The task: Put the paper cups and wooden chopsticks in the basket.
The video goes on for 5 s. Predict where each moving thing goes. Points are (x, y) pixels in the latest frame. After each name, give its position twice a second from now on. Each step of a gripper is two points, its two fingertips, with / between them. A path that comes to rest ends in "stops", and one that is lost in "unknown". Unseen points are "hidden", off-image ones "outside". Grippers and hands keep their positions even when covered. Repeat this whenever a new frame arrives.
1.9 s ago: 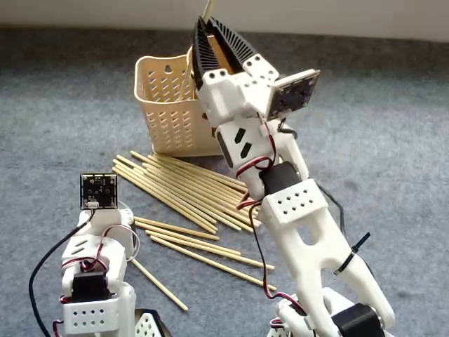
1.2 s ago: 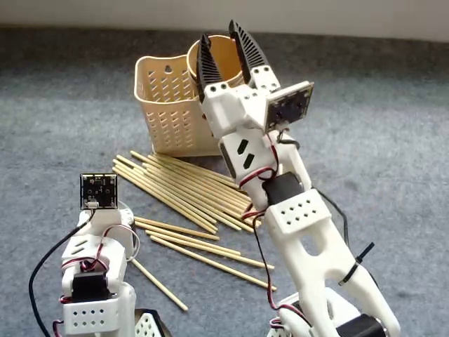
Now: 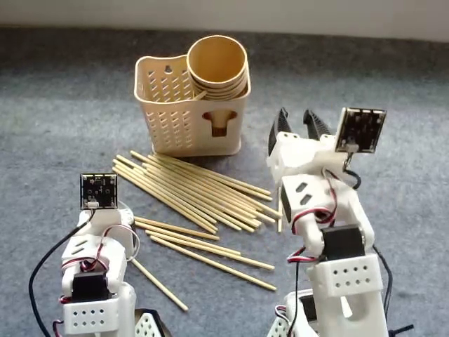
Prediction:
wooden chopstick: (280, 183) (280, 183) (280, 183) (280, 183) (282, 183) (284, 181) (289, 176) (290, 170) (278, 156) (252, 133) (222, 109)
right gripper: (283, 108)/(307, 110) (279, 144)/(303, 145) (277, 154)/(299, 154) (275, 161)/(295, 161) (276, 159)/(289, 159) (280, 154)/(287, 154) (285, 146)/(292, 146) (286, 137)/(293, 137) (272, 121)/(280, 121) (246, 104)/(255, 103) (217, 86)/(228, 83)

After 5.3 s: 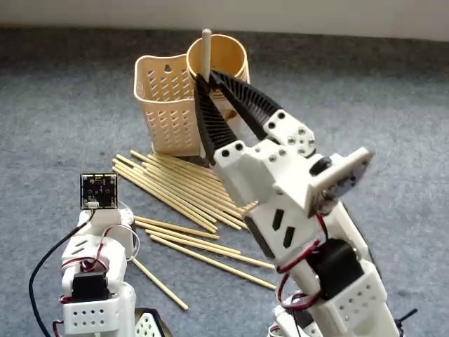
wooden chopstick: (205, 94) (192, 62) (192, 45) (187, 48) (182, 52) (177, 60) (183, 99) (185, 107) stops
left gripper: (116, 235)/(124, 234) (116, 235)/(124, 234) (116, 235)/(124, 234) (116, 235)/(124, 234) (116, 235)/(124, 234) (116, 235)/(124, 234) (116, 235)/(124, 234) (116, 235)/(124, 234) (110, 237)/(120, 236) (104, 239)/(114, 238) (98, 241)/(111, 239)
right gripper: (199, 75)/(212, 72) (184, 39)/(194, 37) (184, 21)/(194, 20) (179, 25)/(188, 24) (174, 30)/(183, 27) (169, 39)/(177, 36) (162, 60)/(174, 52) (165, 103)/(177, 92) (179, 135)/(191, 125) (195, 163)/(207, 155) (205, 179)/(217, 173)

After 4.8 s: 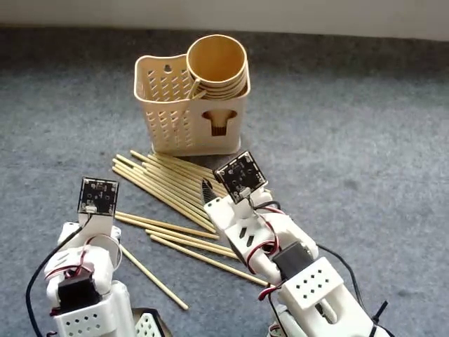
wooden chopstick: (141, 267) (141, 267) (141, 267) (141, 267) (126, 263) (105, 231) (102, 211) (94, 164) (90, 98) (91, 42) (119, 36)
left gripper: (100, 240)/(111, 239) (95, 242)/(112, 239) (90, 244)/(114, 239) (90, 242)/(114, 236) (93, 232)/(105, 229) (91, 204)/(98, 202) (83, 171)/(90, 168) (74, 122)/(81, 119) (69, 57)/(77, 54) (73, 11)/(81, 8) (103, 2)/(111, 0)

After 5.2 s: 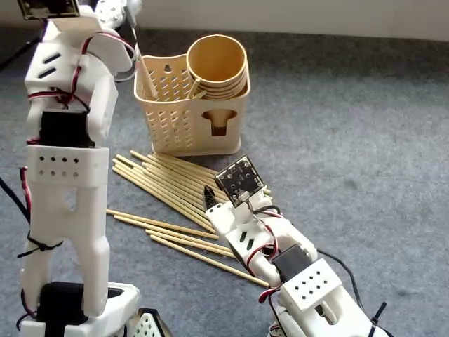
wooden chopstick: (133, 38) (156, 68) (176, 86) stops
left gripper: (117, 1)/(125, 0) (114, 8)/(135, 3) (98, 44)/(131, 35) (77, 101)/(111, 92) (63, 157)/(96, 148) (68, 191)/(100, 184) (81, 215)/(113, 208) (88, 222)/(118, 211) (74, 224)/(99, 206) (68, 228)/(89, 209) (68, 229)/(91, 210)
right gripper: (206, 186)/(218, 178) (206, 186)/(218, 178) (206, 186)/(218, 178) (206, 186)/(218, 178) (206, 186)/(218, 178) (206, 186)/(218, 178) (213, 182)/(225, 174) (221, 182)/(233, 175) (202, 216)/(212, 207) (183, 255)/(191, 243) (188, 258)/(195, 246)

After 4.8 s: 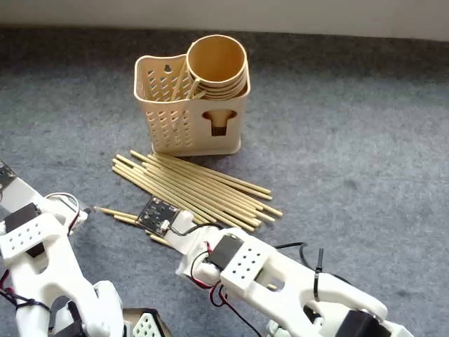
wooden chopstick: (213, 263) (210, 261) (210, 260) (209, 258) (194, 222) (175, 177) (166, 129) (175, 60) (158, 39) hidden hidden
right gripper: (188, 258)/(196, 246) (188, 258)/(195, 246) (188, 254)/(193, 245) (187, 251)/(191, 245) (176, 213)/(182, 208) (163, 167)/(171, 162) (157, 117)/(167, 113) (170, 51)/(180, 47) (150, 25)/(161, 22) (150, 32)/(166, 19) (157, 40)/(173, 27)

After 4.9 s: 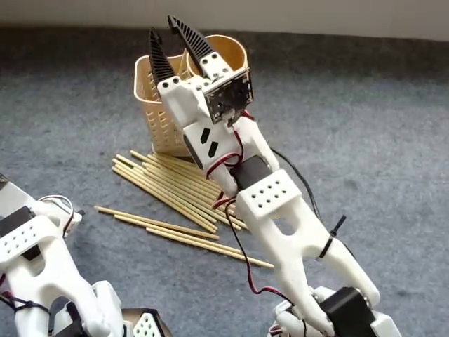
wooden chopstick: (210, 248) (210, 248) (210, 248) (210, 248) (210, 249) (209, 254) (210, 254) (213, 253) (217, 248) (223, 238) (229, 226)
left gripper: (63, 232)/(83, 213) (63, 232)/(83, 213) (56, 233)/(76, 213) stops
right gripper: (153, 29)/(170, 16) (172, 84)/(187, 70) (170, 178)/(183, 165) (171, 242)/(180, 228) (179, 246)/(187, 233) (181, 246)/(186, 237) (185, 245)/(189, 238) (189, 243)/(194, 237) (195, 235)/(199, 230) (200, 218)/(206, 213) (205, 200)/(212, 196)

